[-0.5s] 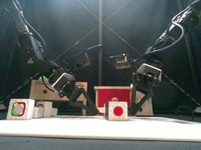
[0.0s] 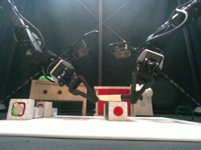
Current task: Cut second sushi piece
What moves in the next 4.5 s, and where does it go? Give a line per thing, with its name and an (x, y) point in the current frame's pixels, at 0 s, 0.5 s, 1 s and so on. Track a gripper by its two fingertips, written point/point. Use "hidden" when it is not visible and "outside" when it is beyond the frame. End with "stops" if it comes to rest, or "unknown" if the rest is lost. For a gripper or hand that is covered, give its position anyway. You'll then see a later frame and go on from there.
wooden knife with black handle: (118, 97) (120, 97) (121, 97) (121, 97) (121, 98) (120, 98) (121, 103) (122, 110) (122, 111) (122, 112)
left gripper: (97, 101)/(96, 100) (98, 101)/(96, 100) (98, 101)/(97, 101) (98, 102)/(97, 101) (98, 103)/(97, 102) (97, 104)/(97, 103) (98, 108)/(97, 107) (99, 115)/(98, 114) (99, 116)/(97, 115) (98, 117)/(97, 116)
right gripper: (133, 103)/(132, 102) (135, 103)/(134, 102) (137, 103)/(136, 102) (137, 104)/(136, 103) (137, 104)/(135, 103) (136, 105)/(135, 104) (138, 110)/(137, 109) (141, 116)/(139, 115) (140, 118)/(138, 117) (139, 119)/(138, 118)

